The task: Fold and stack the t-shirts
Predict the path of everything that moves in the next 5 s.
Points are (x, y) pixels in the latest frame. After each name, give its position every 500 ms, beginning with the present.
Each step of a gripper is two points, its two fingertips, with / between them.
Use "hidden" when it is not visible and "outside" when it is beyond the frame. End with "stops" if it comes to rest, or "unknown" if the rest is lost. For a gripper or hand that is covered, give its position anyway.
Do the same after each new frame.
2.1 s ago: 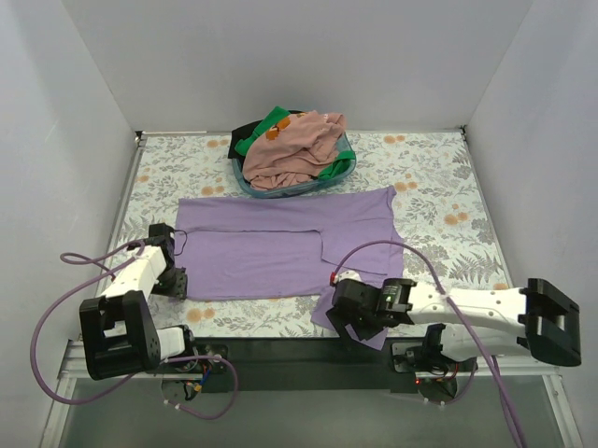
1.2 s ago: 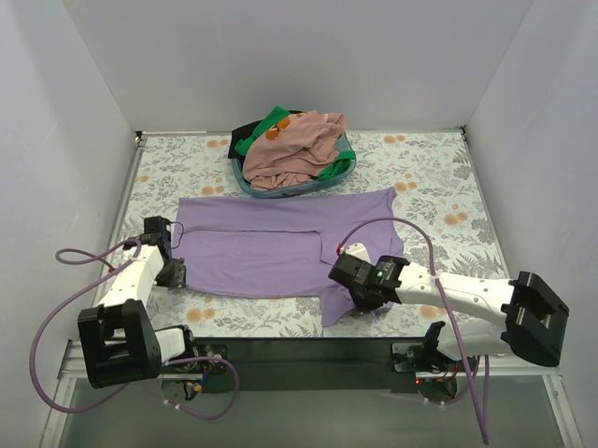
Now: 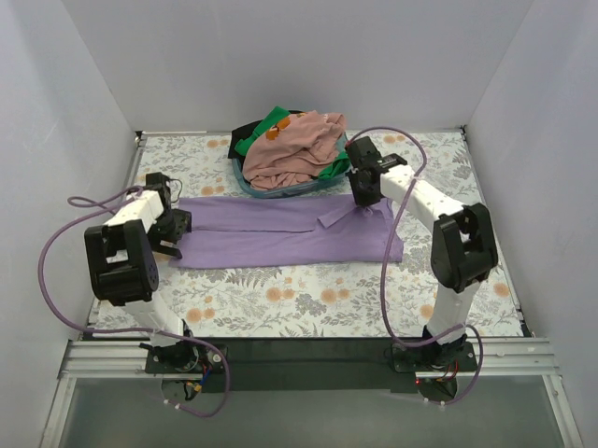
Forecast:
purple t-shirt: (288, 231) (288, 231) (288, 231) (306, 235) (322, 247) (338, 252) (355, 243) (367, 235) stops
robot's left gripper: (180, 257)/(188, 233) (176, 242)/(187, 212) (196, 246)/(213, 220) (219, 269)/(240, 245) (262, 317)/(286, 293) (303, 333)/(334, 317) (337, 323)/(369, 308) (363, 309)/(395, 295) (347, 301)/(382, 291) (259, 305)/(289, 289) (279, 311)/(294, 302)
robot's right gripper: (363, 205)/(366, 204) (355, 200)/(384, 194) (346, 248)/(374, 246) (365, 227)/(392, 231) (379, 202)/(405, 206) (376, 184)/(401, 188) (387, 165)/(410, 173) (392, 159)/(414, 164) (386, 166)/(416, 170) (351, 281)/(381, 278) (346, 335)/(376, 321)

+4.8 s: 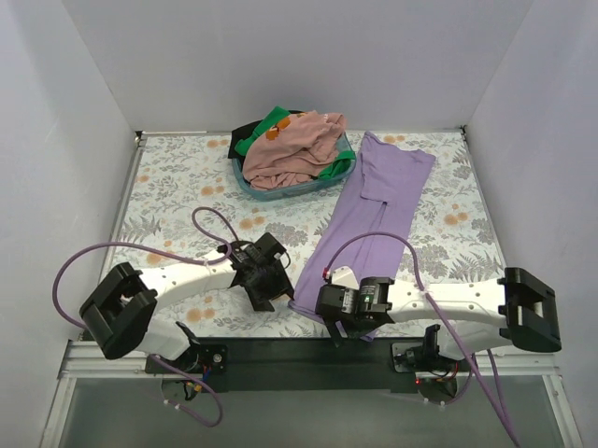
purple t-shirt: (367, 235) (367, 235) (372, 236) (377, 229) (378, 218) (379, 210) (379, 206) (379, 206) (379, 206) (379, 206) (375, 214)
robot's left gripper: (274, 309)/(293, 299) (296, 311)/(303, 307) (315, 328)/(316, 327) (321, 318)/(323, 317) (342, 251)/(344, 250) (346, 215)/(348, 215) (350, 215)/(352, 214) (348, 215)/(373, 205) (304, 223)/(336, 213) (251, 265)/(281, 248) (242, 268)/(272, 250)
robot's right gripper: (341, 338)/(371, 323) (359, 336)/(383, 326) (375, 339)/(375, 339) (378, 318)/(378, 318) (395, 268)/(395, 268) (400, 231)/(400, 231) (402, 224)/(402, 224) (391, 209)/(419, 214) (358, 252)/(386, 242) (365, 265)/(386, 250) (365, 260)/(366, 259)

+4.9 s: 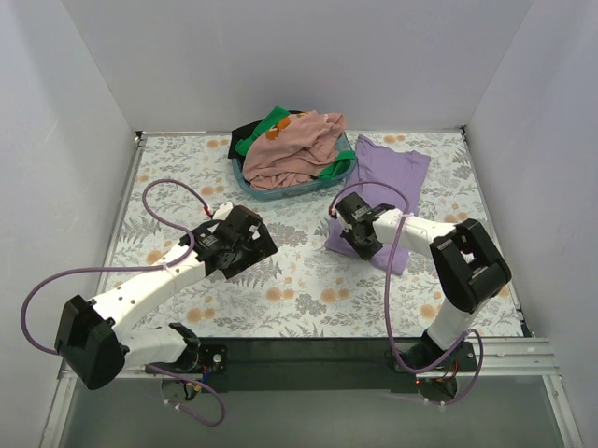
purple t-shirt: (379, 206) (349, 266) (333, 285) (339, 278) (346, 264) (351, 256) stops
robot's left gripper: (243, 267)/(273, 250) (223, 267)/(253, 246) (203, 265)/(232, 240) (208, 261)/(238, 238) (211, 257)/(242, 236) (212, 257)/(243, 236) (219, 257)/(250, 237) (223, 261)/(254, 242) (217, 263)/(248, 242) (214, 266)/(244, 246) (213, 266)/(244, 246)
robot's right gripper: (367, 257)/(369, 255) (318, 325)/(318, 325) (293, 333)/(293, 333) (330, 281)/(330, 281) (353, 250)/(353, 250) (366, 235)/(370, 234) (384, 232)/(413, 222) (349, 247)/(377, 242) (372, 245)/(401, 247) (375, 268)/(402, 277) (370, 272)/(388, 280)

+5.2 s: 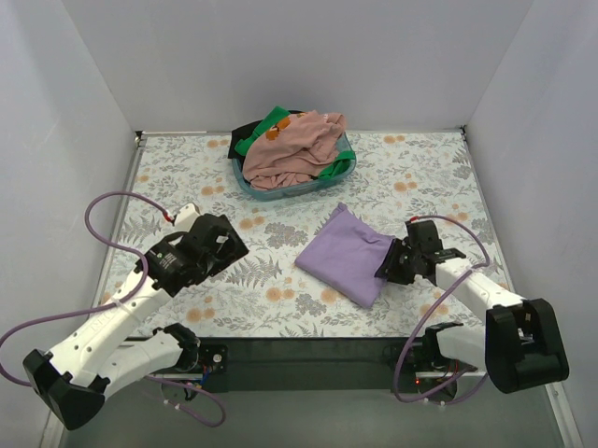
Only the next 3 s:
purple t-shirt: (351, 256) (372, 234) (413, 186) (435, 174) stops
robot's left gripper: (212, 267)/(243, 247) (206, 262)/(237, 241) (208, 254)/(239, 233) (214, 249)/(245, 228) (211, 254)/(241, 232) (197, 265)/(227, 241) (195, 277)/(223, 252)
robot's right gripper: (376, 274)/(384, 277) (403, 235)/(405, 235) (444, 178)/(446, 179) (459, 172)/(464, 173) (450, 147)/(483, 149) (389, 191)/(423, 192) (387, 249)/(417, 253)

